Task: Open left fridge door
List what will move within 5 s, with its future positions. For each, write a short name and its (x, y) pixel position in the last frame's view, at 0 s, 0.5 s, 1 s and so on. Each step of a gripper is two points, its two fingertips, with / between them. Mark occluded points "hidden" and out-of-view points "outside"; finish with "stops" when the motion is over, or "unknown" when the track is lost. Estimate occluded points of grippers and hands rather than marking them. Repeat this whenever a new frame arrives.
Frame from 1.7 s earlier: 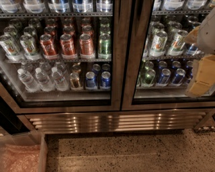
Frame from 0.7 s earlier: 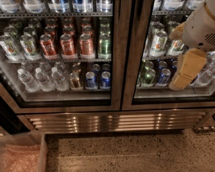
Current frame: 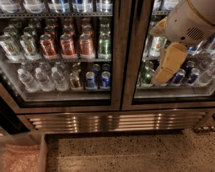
yellow two-finger gripper: (153, 82)/(150, 33) (148, 75)/(149, 29) (141, 59)/(150, 14) (139, 58)/(148, 14) (132, 54)/(141, 11) (126, 50)/(134, 9) (122, 48)/(130, 8) (117, 46)/(126, 7) (115, 46)/(123, 7) (114, 46)/(122, 7) (113, 44)/(122, 8)

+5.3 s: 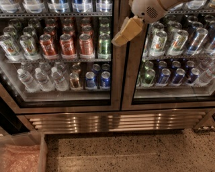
yellow two-finger gripper: (113, 42)/(121, 9) (114, 32)/(120, 15) (117, 25)/(120, 19) (117, 25)/(120, 19) (117, 24)/(120, 18) (118, 23)/(121, 18) (119, 22)/(122, 17) (119, 22)/(122, 16) (119, 23)/(122, 17) (121, 26)/(123, 20) (119, 29)/(122, 23)

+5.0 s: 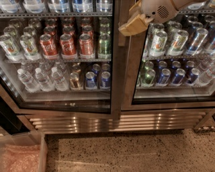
yellow two-finger gripper: (119, 29)/(122, 23) (119, 29)/(122, 23) (119, 29)/(122, 23) (119, 30)/(122, 24) (119, 31)/(122, 25) (120, 31)/(123, 25) (116, 38)/(118, 23) (115, 48)/(120, 18) (114, 52)/(117, 20) (115, 56)/(118, 23) (122, 64)/(132, 23)

